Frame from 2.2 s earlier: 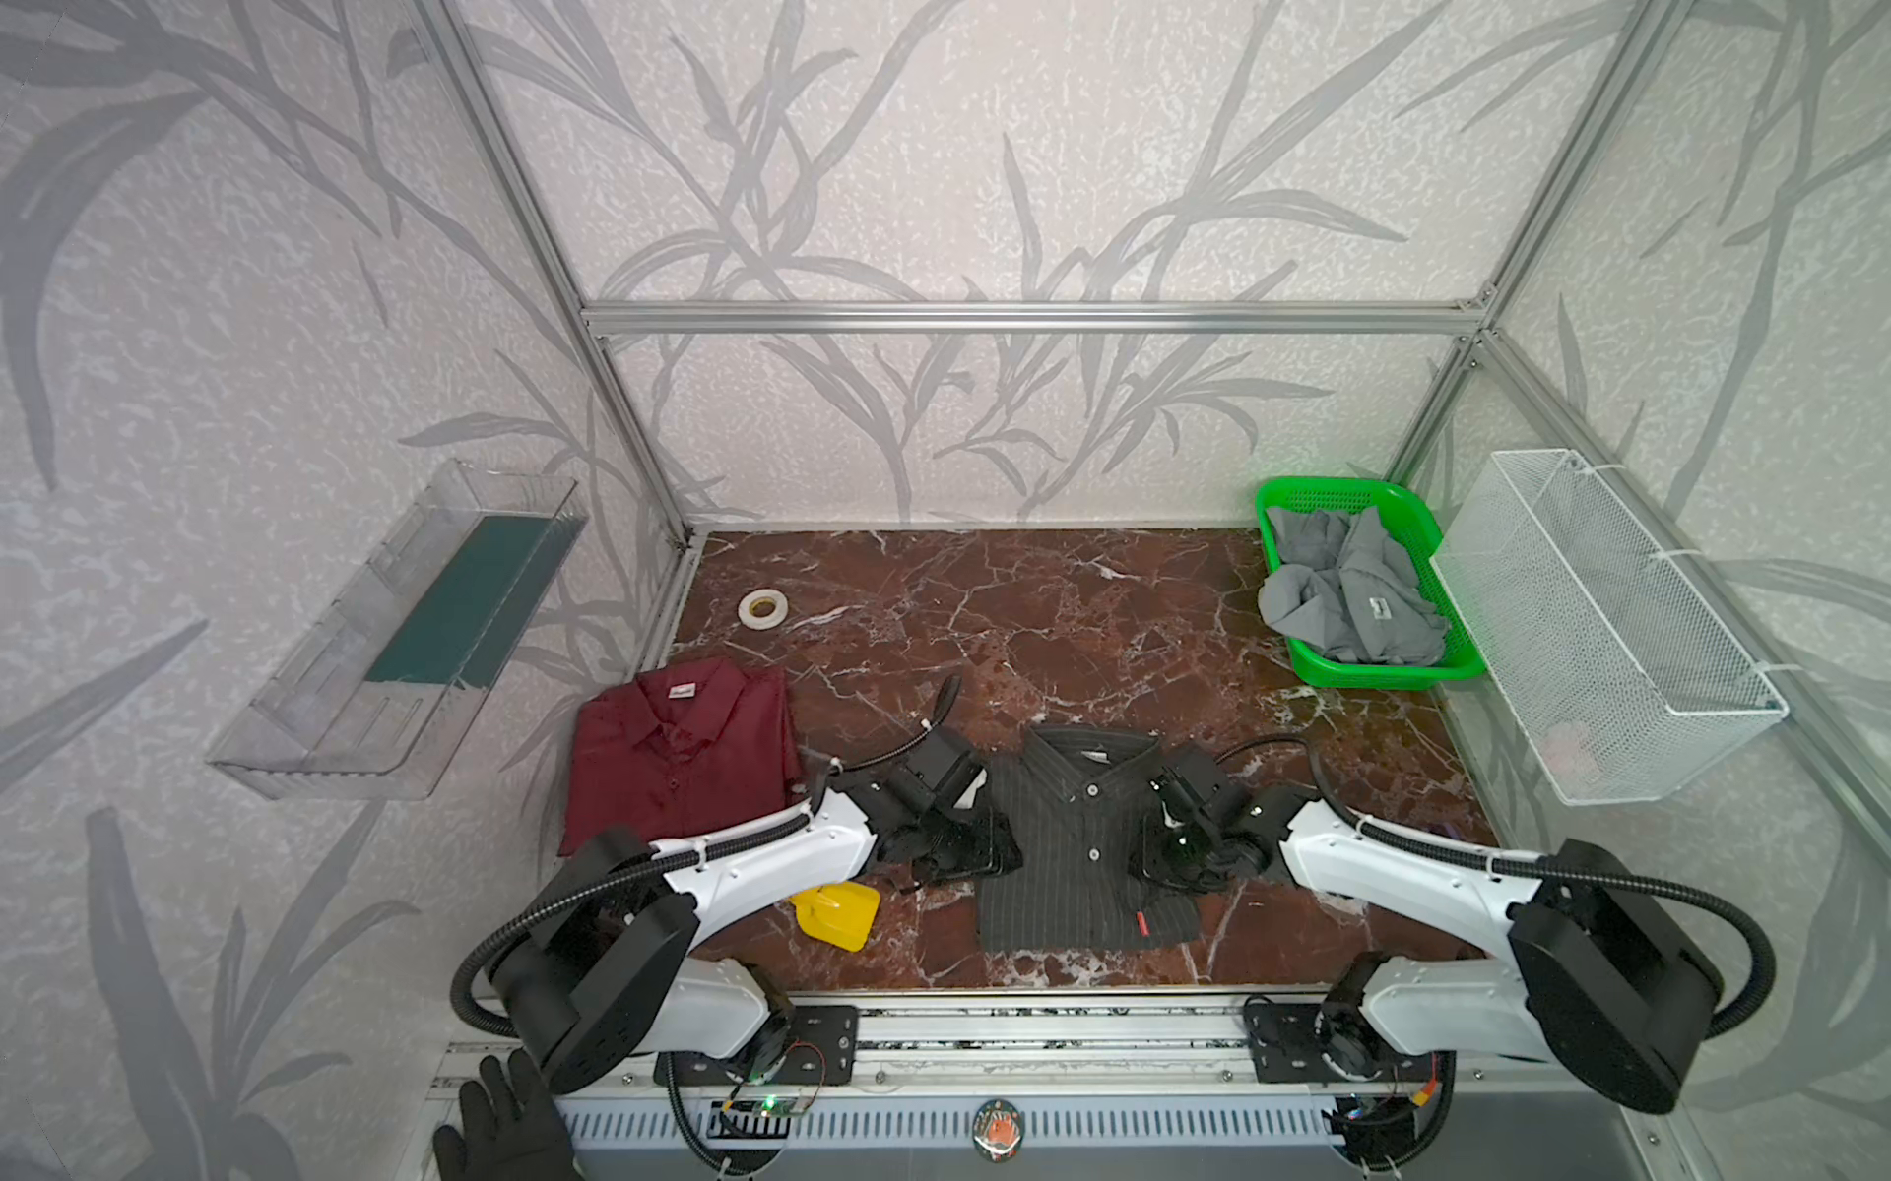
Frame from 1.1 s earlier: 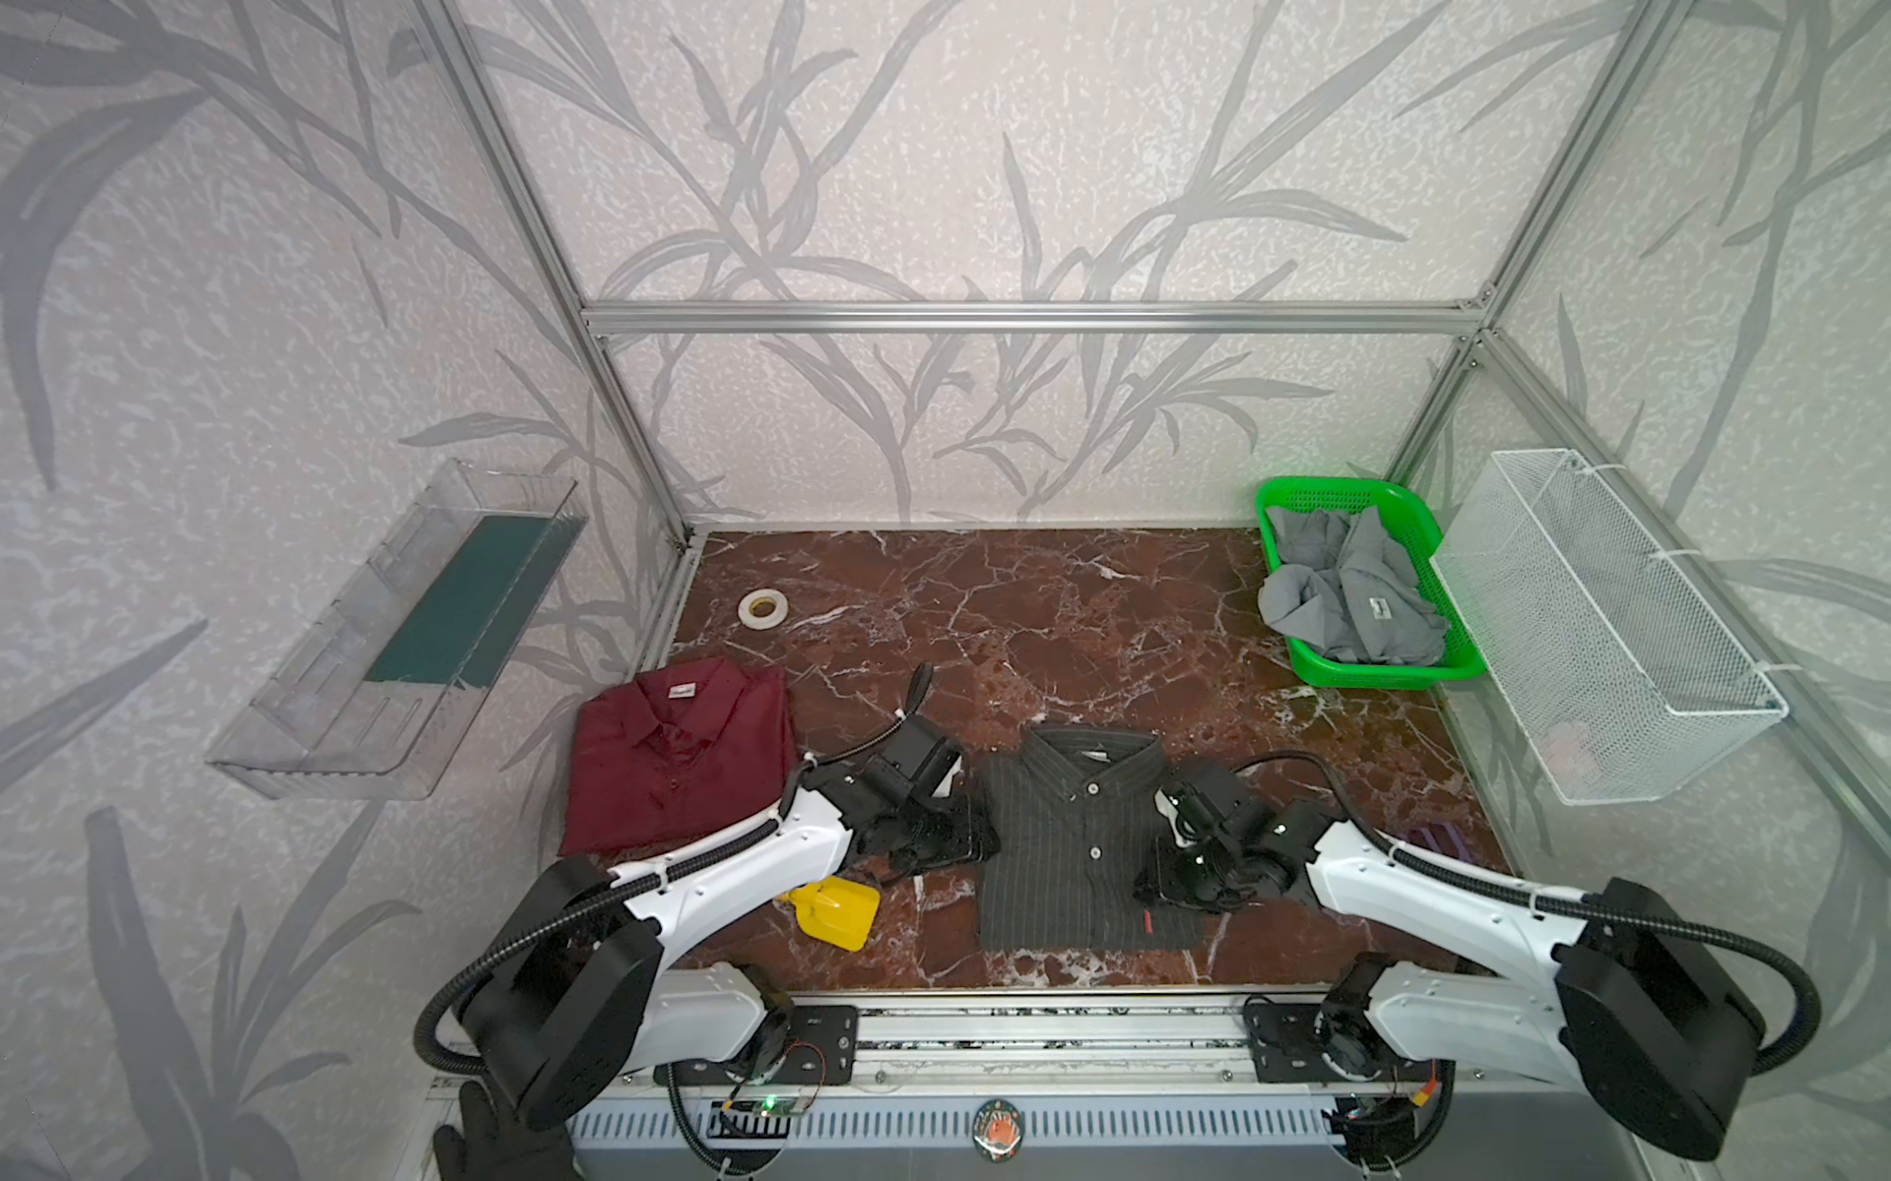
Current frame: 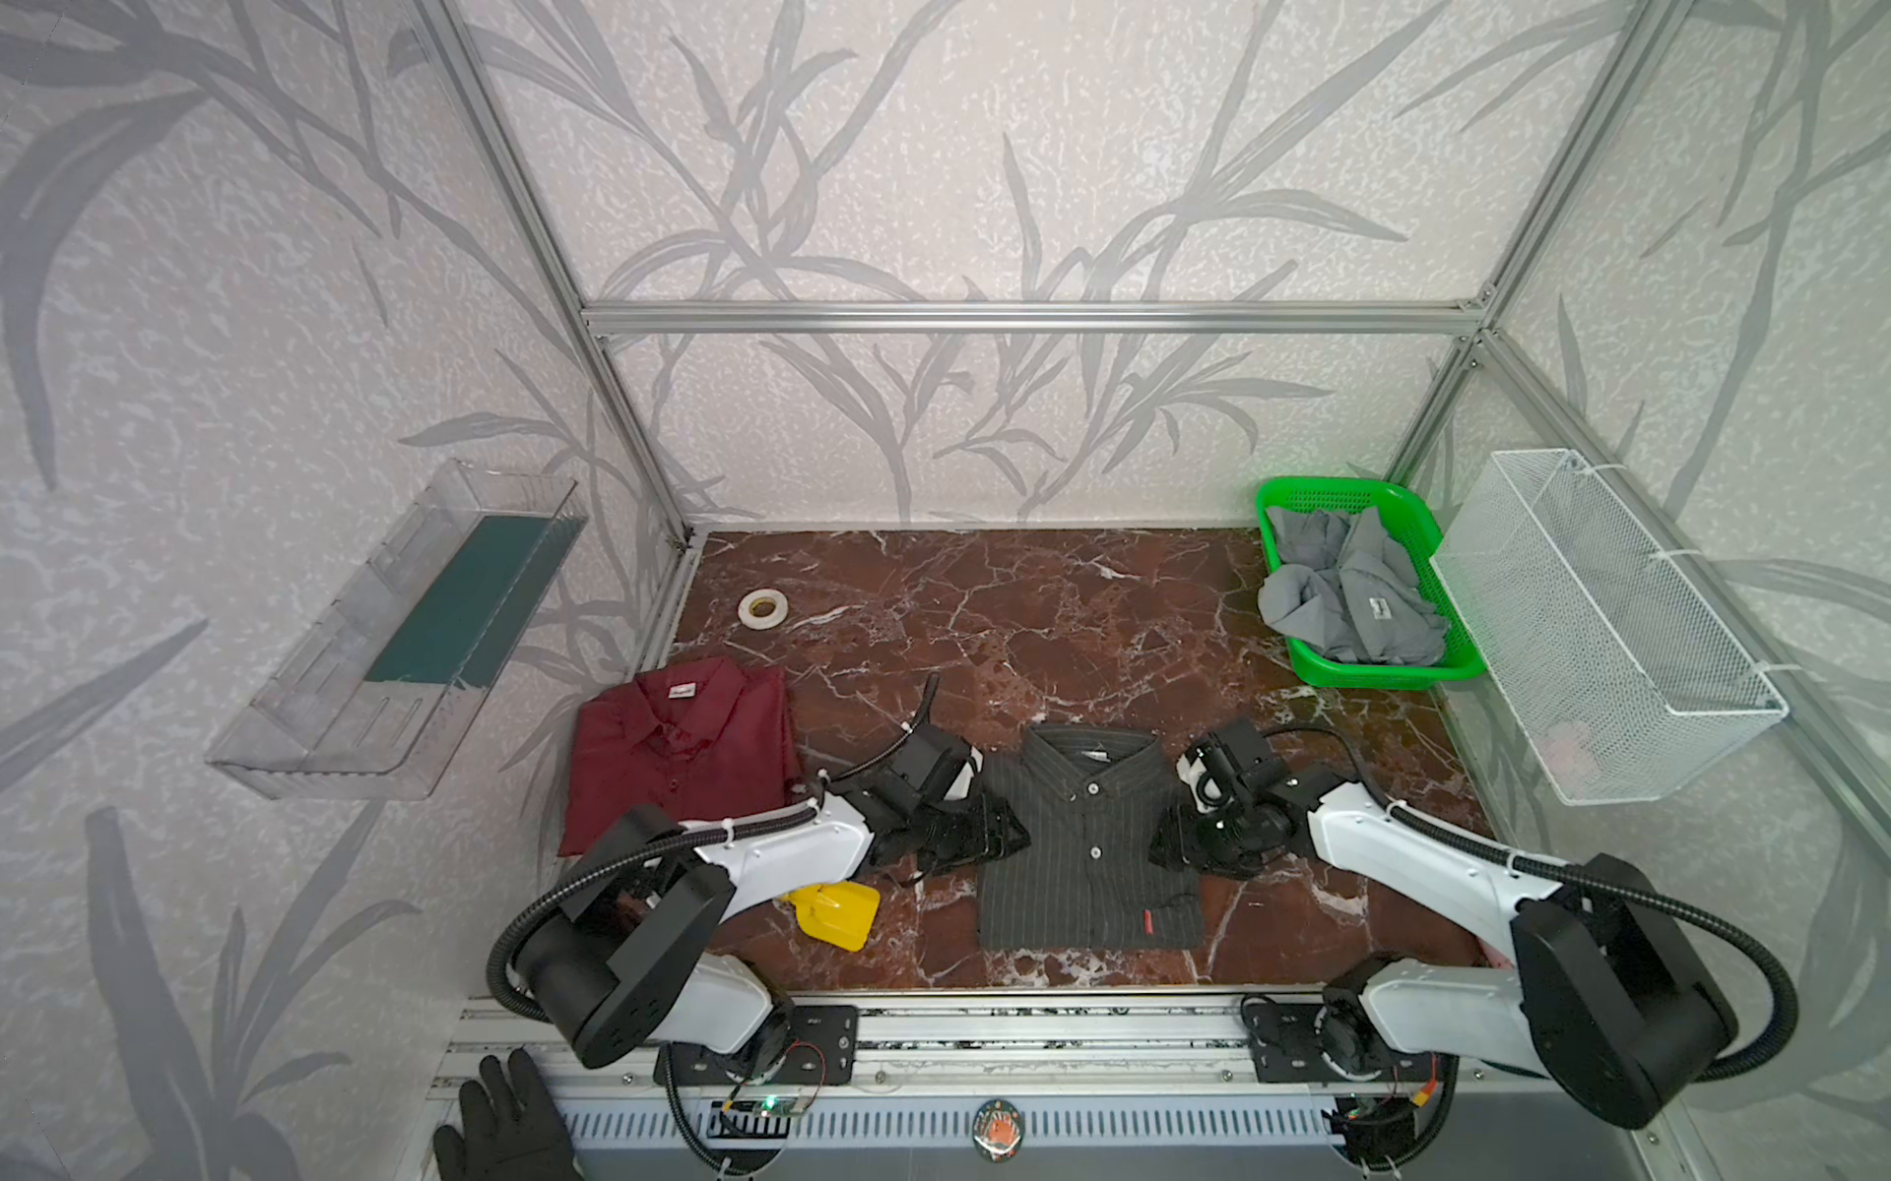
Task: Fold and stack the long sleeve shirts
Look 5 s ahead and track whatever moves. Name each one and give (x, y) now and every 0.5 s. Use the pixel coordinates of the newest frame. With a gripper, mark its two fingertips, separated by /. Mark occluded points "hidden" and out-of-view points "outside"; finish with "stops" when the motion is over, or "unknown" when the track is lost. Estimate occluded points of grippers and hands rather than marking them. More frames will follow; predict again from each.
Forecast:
dark grey striped folded shirt: (1084, 839) (1084, 836) (1077, 824) (1073, 818) (1062, 818) (984, 759) (846, 732) (766, 741) (708, 747) (690, 747) (684, 747)
left gripper: (1022, 850)/(1022, 830) (1013, 850)/(1011, 839) (1004, 833)/(1001, 821) (1000, 824)/(997, 812) (998, 824)/(995, 812) (925, 753)/(922, 739) (775, 742)/(774, 727) (700, 738)/(700, 723) (666, 717)/(666, 705) (657, 707)/(657, 695) (651, 703)/(651, 691)
right gripper: (1155, 859)/(1155, 839) (1132, 844)/(1135, 830) (1149, 846)/(1152, 828) (1139, 834)/(1143, 816) (1104, 828)/(1110, 813) (1033, 781)/(1037, 766) (896, 742)/(901, 727) (811, 737)/(816, 722) (748, 743)/(753, 728) (731, 742)/(737, 727) (725, 741)/(731, 726)

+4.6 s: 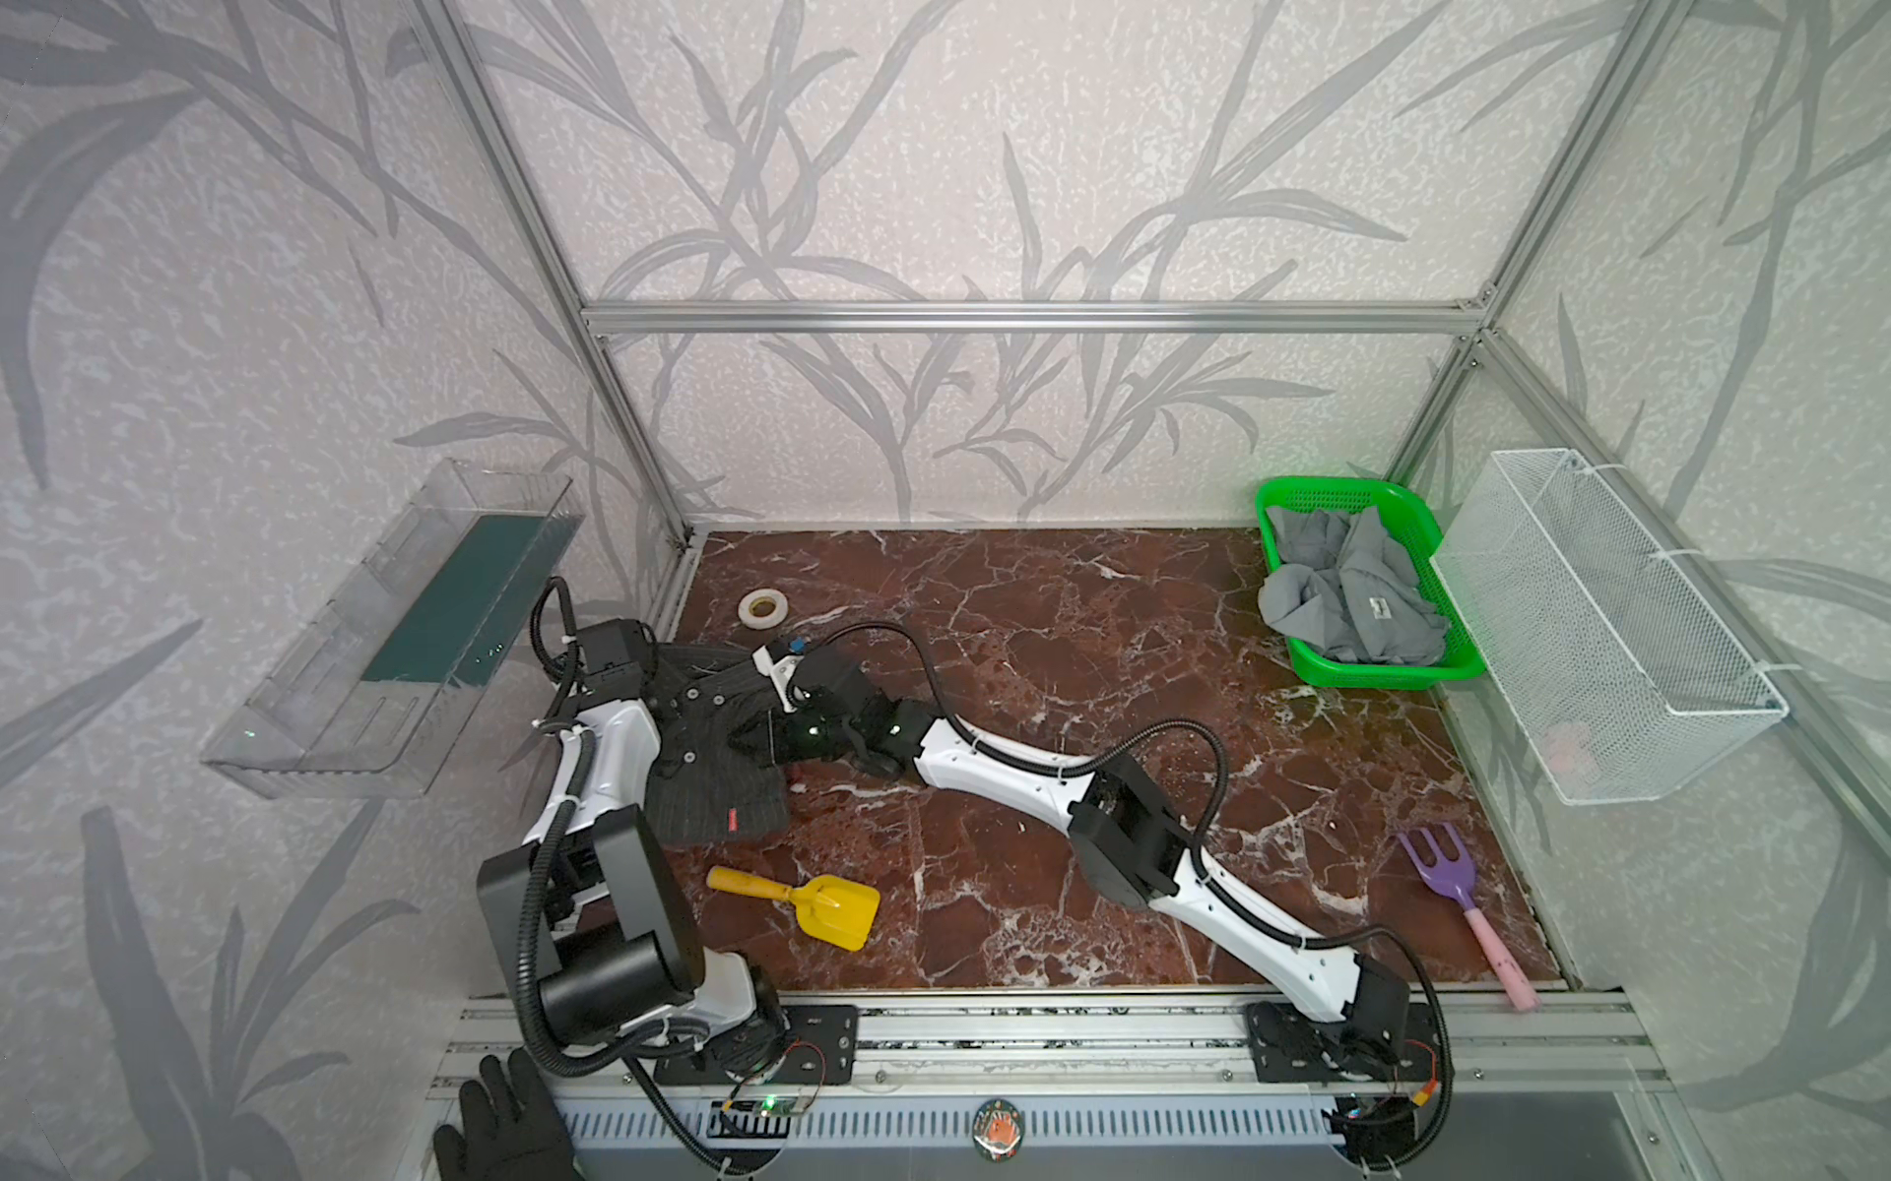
left gripper: (656, 706)/(656, 694) (650, 703)/(650, 691) (656, 709)/(652, 695) (663, 715)/(654, 699) (678, 723)/(665, 702) (698, 724)/(684, 696) (712, 718)/(696, 689) (766, 707)/(745, 677) (837, 708)/(818, 673) (826, 736)/(816, 700) (786, 727)/(771, 688)
right gripper: (730, 741)/(736, 726) (724, 741)/(730, 726) (728, 744)/(733, 727) (732, 747)/(736, 728) (736, 740)/(740, 719) (781, 696)/(785, 677) (851, 657)/(850, 640) (946, 628)/(937, 606) (1108, 640)/(1092, 602) (1211, 727)/(1204, 691) (1243, 729)/(1243, 694)

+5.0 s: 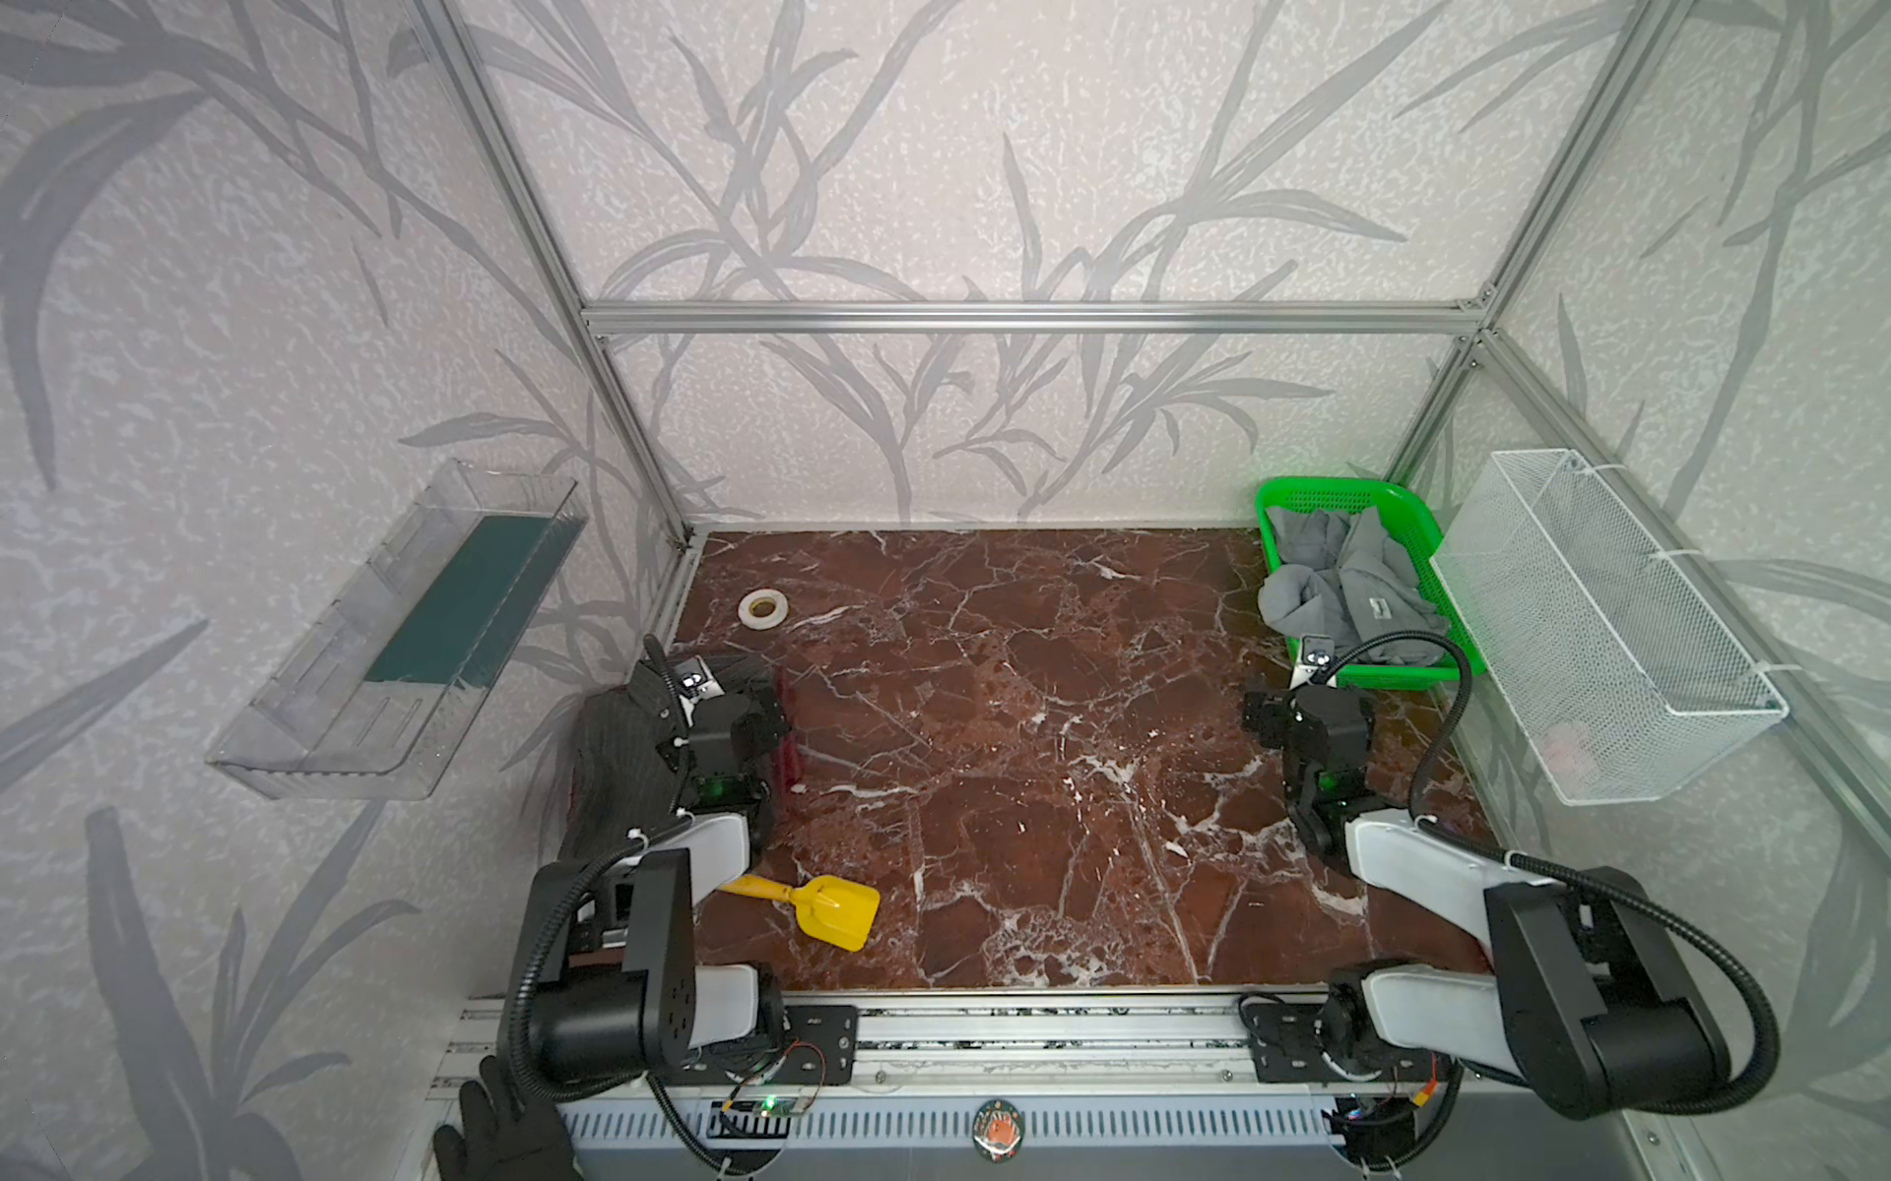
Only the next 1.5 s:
left gripper: (783, 726)/(768, 688) (819, 729)/(807, 693) stops

